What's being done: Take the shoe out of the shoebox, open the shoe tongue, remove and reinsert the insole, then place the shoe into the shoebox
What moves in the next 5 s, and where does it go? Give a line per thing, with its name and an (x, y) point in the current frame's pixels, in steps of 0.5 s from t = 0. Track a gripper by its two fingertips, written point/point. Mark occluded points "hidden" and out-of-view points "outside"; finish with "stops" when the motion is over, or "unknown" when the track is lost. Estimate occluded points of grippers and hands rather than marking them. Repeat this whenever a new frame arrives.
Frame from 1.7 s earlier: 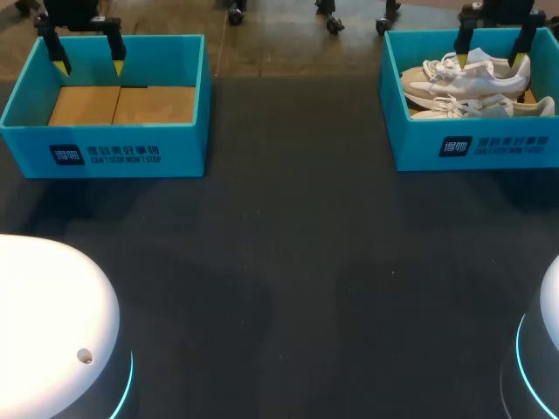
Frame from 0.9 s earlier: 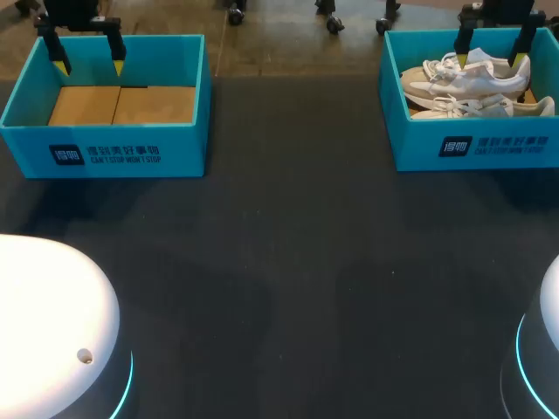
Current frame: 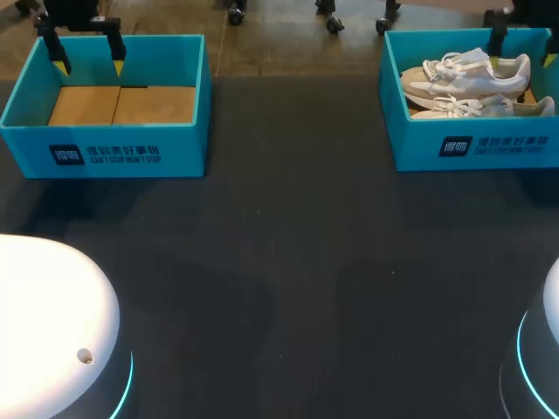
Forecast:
white sneaker: (483, 118) (483, 118) (483, 118) (483, 118) (483, 117) (482, 111) (485, 87) (487, 62) (489, 33) (488, 22) (452, 44)
robot's right gripper: (494, 67)/(538, 65) (520, 85)/outside (527, 101)/outside (526, 117)/outside (525, 127)/(557, 126) (539, 129)/(546, 129) (549, 110)/(556, 110) outside outside outside (531, 49)/(539, 48)

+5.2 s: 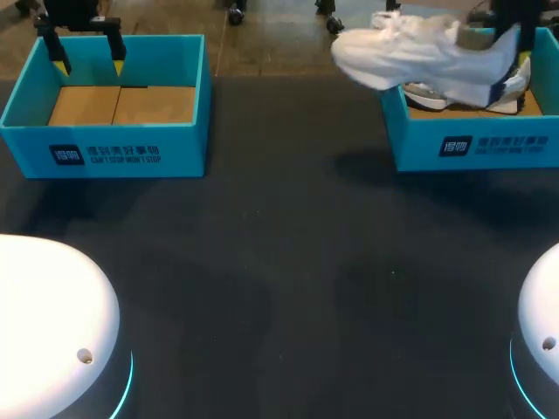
white sneaker: (428, 59) (376, 103) (336, 170) (328, 207) (320, 244) (319, 250) (317, 255) (316, 260) stops
robot's right gripper: (507, 68)/(515, 67) (460, 113)/(469, 112) (425, 188)/(434, 188) (412, 236)/(420, 235) (401, 257)/(409, 257) (394, 271)/(401, 270) (373, 260)/(411, 255) (373, 245)/(417, 225) (381, 245)/(420, 220) (379, 260)/(405, 222) (404, 269)/(407, 222)

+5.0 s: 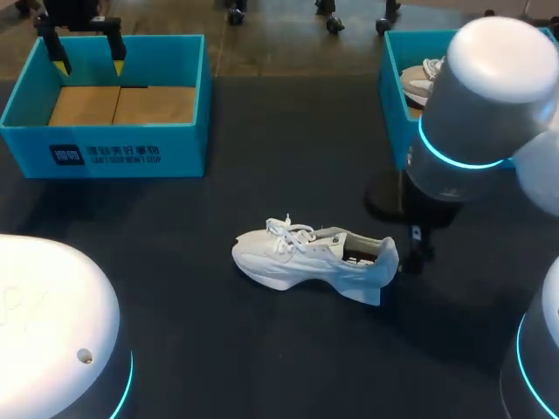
robot's right gripper: (404, 269)/(407, 222) (421, 272)/(398, 228) (437, 266)/(407, 225) (458, 262)/(439, 217) (461, 271)/(448, 226) (459, 288)/(445, 244) (454, 283)/(446, 242) (454, 283)/(446, 242) (432, 275)/(432, 237) (409, 288)/(418, 250) (391, 295)/(407, 257)

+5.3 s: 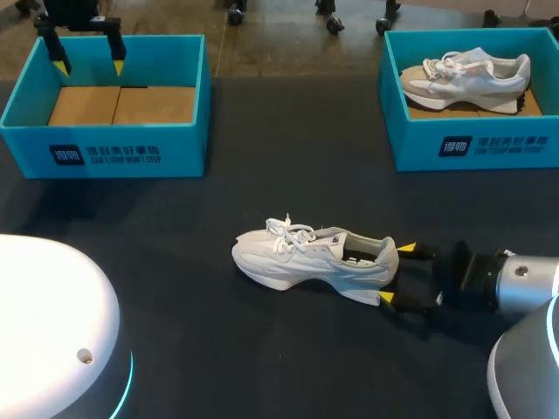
robot's left gripper: (71, 73)/(117, 72) (71, 73)/(117, 72) (72, 73)/(117, 72) (72, 73)/(117, 72) (72, 73)/(117, 72) (71, 73)/(117, 72) (71, 73)/(117, 72) (71, 73)/(117, 72) (95, 87)/(141, 80) (142, 115)/(189, 108) (172, 151)/(220, 141)
robot's right gripper: (382, 294)/(399, 257) (371, 291)/(386, 253) (360, 286)/(373, 249) (358, 281)/(366, 249) (368, 275)/(369, 243) stops

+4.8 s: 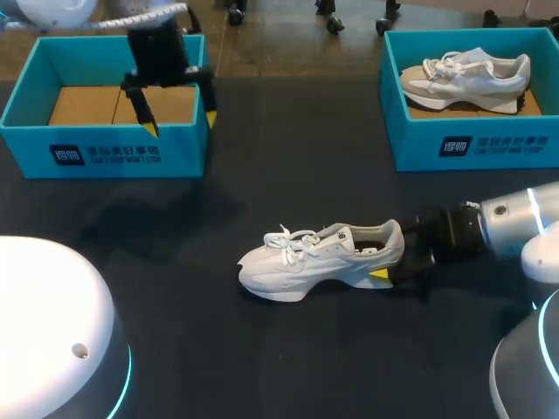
robot's left gripper: (159, 133)/(207, 123) (194, 172)/(243, 163) (238, 200)/(288, 193) (267, 212)/(317, 208) (269, 211)/(319, 207) (278, 216)/(328, 209) (306, 225)/(355, 219) (315, 233)/(362, 229) (316, 240)/(362, 239) (312, 245)/(356, 247) (298, 243)/(342, 246)

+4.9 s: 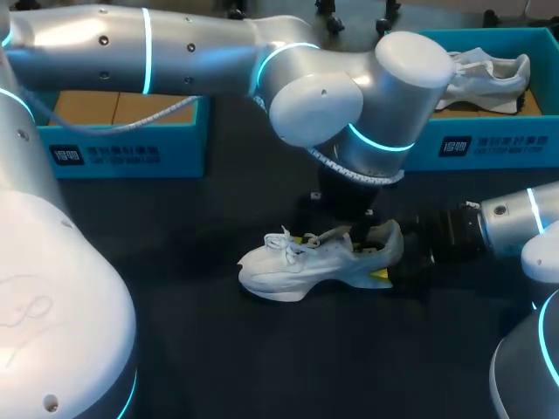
robot's left gripper: (299, 243)/(343, 247) (292, 236)/(330, 238) (306, 239)/(310, 239) (284, 235)/(286, 235) (263, 256)/(265, 256) (251, 265)/(260, 264) (231, 260)/(274, 254) (238, 242)/(287, 238) (259, 205)/(306, 217) (290, 180)/(326, 209) (337, 199)/(351, 218)

